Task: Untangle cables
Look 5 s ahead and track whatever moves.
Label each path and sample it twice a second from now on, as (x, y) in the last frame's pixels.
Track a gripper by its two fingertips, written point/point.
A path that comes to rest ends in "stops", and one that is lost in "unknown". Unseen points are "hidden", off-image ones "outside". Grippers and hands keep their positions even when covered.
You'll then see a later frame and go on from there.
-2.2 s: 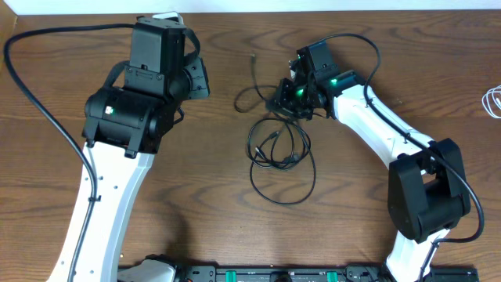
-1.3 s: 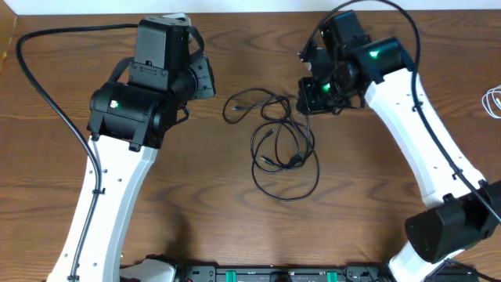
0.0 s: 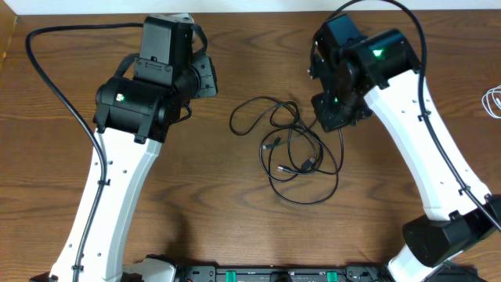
long black cable: (290, 146) (306, 149) (322, 152) (327, 153) (328, 153) (329, 153) (299, 129) (262, 102) (224, 90) (186, 79) (182, 70)
short black cable: (312, 145) (346, 136) (381, 127) (387, 126) (387, 126) (387, 127) (368, 112) (344, 96) (307, 93) (269, 91) (254, 88)
robot's left gripper: (193, 71)/(208, 69) (209, 74)/(224, 73) (254, 78)/(267, 80) (300, 91)/(317, 97) (325, 102)/(348, 114) (320, 108)/(336, 118) (297, 94)/(299, 95) (223, 51)/(225, 51) (169, 34)/(171, 34) (147, 12)/(149, 12) outside
robot's right gripper: (332, 120)/(332, 120) (424, 83)/(424, 83) (440, 83)/(440, 83) (436, 84)/(436, 84) (436, 86)/(436, 86) (436, 87)/(436, 87) (435, 85)/(435, 85) (423, 87)/(423, 87) (414, 91)/(414, 91) (405, 90)/(423, 97) (373, 66)/(392, 73)

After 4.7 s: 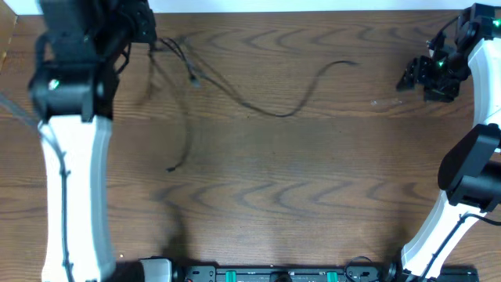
long black cable: (171, 74) (189, 68) (213, 79) (218, 83) (221, 86) (223, 91) (224, 109) (234, 108) (238, 106) (253, 72) (248, 61)
short black cable: (254, 90) (254, 87) (267, 99) (269, 104) (265, 104) (264, 100) (274, 109) (293, 107) (310, 112) (361, 93) (403, 91)
robot's left gripper: outside outside outside outside outside outside (230, 16)/(231, 16) (241, 16)/(242, 16) (224, 11)/(225, 11) (156, 28)/(158, 28) (115, 34)/(117, 33)
robot's right gripper: (398, 87)/(422, 97) (345, 51)/(361, 54) (265, 64)/(284, 54) (253, 63)/(271, 50) (229, 65)/(248, 55) (229, 55)/(252, 59) (248, 51)/(271, 55) (238, 71)/(263, 73) (275, 87)/(275, 87) (352, 55)/(352, 55) (434, 40)/(434, 40)

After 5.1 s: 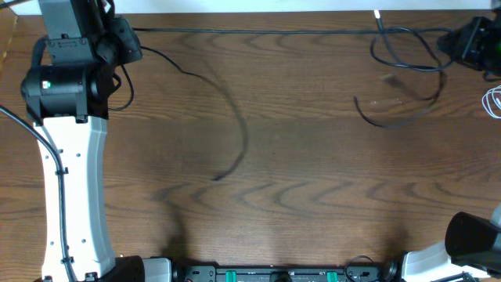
long black cable: (247, 59) (243, 59) (106, 106) (126, 92) (174, 67) (231, 55) (179, 74) (179, 74) (179, 74) (187, 74) (203, 60)
short black cable: (411, 90) (438, 98) (286, 125) (287, 126) (290, 127) (313, 127) (297, 139) (286, 138) (274, 137) (267, 135) (340, 96)
robot's left gripper: (110, 34)/(112, 33) (85, 28)/(87, 28) outside (77, 40)/(79, 40) outside outside outside outside outside outside outside
robot's right gripper: (445, 42)/(445, 42) (465, 43)/(465, 43) outside (417, 45)/(439, 52) (359, 50)/(385, 55) (324, 62)/(348, 64) (276, 86)/(298, 85) (234, 114)/(255, 103) (220, 123)/(239, 119) (249, 135)/(255, 133) (355, 49)/(355, 49)

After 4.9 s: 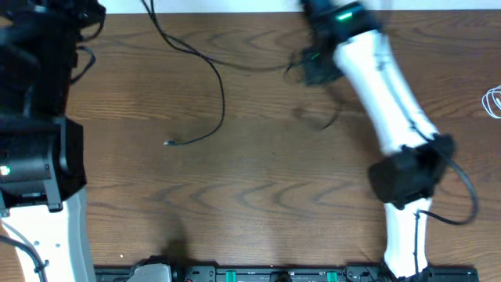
long black cable: (200, 59) (215, 63) (222, 83) (218, 90) (211, 94) (217, 97) (219, 91) (216, 88) (211, 90) (206, 92) (204, 95)
short black cable: (321, 98) (416, 90) (412, 100) (410, 105) (409, 110) (402, 110) (341, 63) (300, 43) (291, 55) (281, 68) (288, 79)
robot's left gripper: outside (97, 19)/(99, 19) (169, 47)/(204, 52) (272, 38)/(297, 63) (333, 29)/(353, 58) (349, 33)/(350, 34) outside outside (254, 4)/(256, 4) (263, 12)/(265, 12) (278, 22)/(280, 22)
robot's right gripper: (332, 68)/(332, 68) (403, 28)/(403, 28) (387, 42)/(387, 42) (386, 48)/(386, 48) (385, 52)/(385, 52) (383, 54)/(383, 54) (378, 78)/(379, 78) (349, 72)/(364, 74) (308, 48)/(318, 43) (274, 49)/(287, 43) (273, 45)/(285, 37)

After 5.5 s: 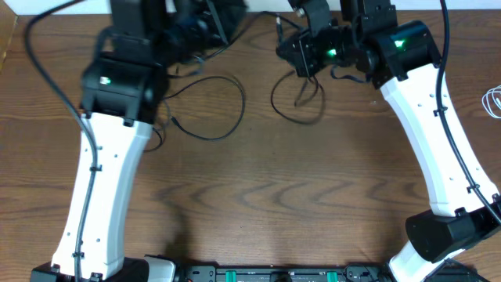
long black cable: (204, 98) (202, 106) (219, 121) (219, 121) (229, 118) (224, 122) stops
short black cable: (300, 90) (321, 106) (350, 143) (349, 143) (347, 143) (344, 159) (332, 162) (315, 150) (311, 153) stops
robot's left gripper: (234, 3)/(235, 3) (169, 9)/(171, 9) (256, 33)/(275, 46) (305, 53)/(313, 62) (305, 14)/(306, 15) outside (224, 15)/(225, 15) (242, 54)/(243, 54) (285, 80)/(294, 83) (301, 99)/(317, 105) (314, 116)/(316, 117)
robot's right gripper: (282, 53)/(282, 53) (319, 71)/(319, 71) (323, 90)/(323, 90) (321, 91)/(321, 91) (325, 98)/(325, 98) (334, 125)/(334, 125) (299, 119)/(312, 112) (322, 95)/(351, 98) (347, 94)/(378, 102) (372, 93)/(404, 104) (372, 95)/(404, 105)

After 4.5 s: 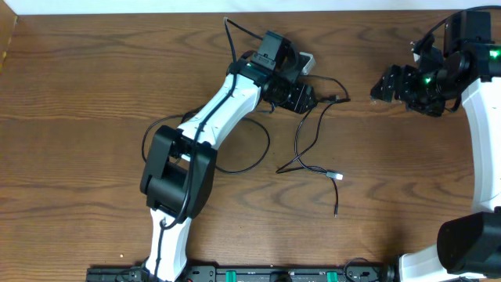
short black cable: (311, 153) (311, 153) (310, 148) (307, 146) (304, 149) stops
robot's left gripper: (301, 99)/(317, 105) (314, 116)/(316, 117) (307, 91)/(308, 91) (313, 87)/(315, 88) (312, 87)/(314, 87) (315, 90)/(316, 91) (314, 89)/(315, 89) (300, 84)/(302, 84) (287, 85)/(295, 87) stops
robot's right gripper: (372, 93)/(404, 104) (372, 95)/(404, 105) (362, 92)/(392, 100) (338, 82)/(365, 85) (317, 88)/(343, 85) (324, 80)/(349, 76) (332, 80)/(349, 76) (330, 92)/(354, 92) (326, 109)/(345, 115) (329, 121)/(329, 121) (335, 99)/(335, 99)

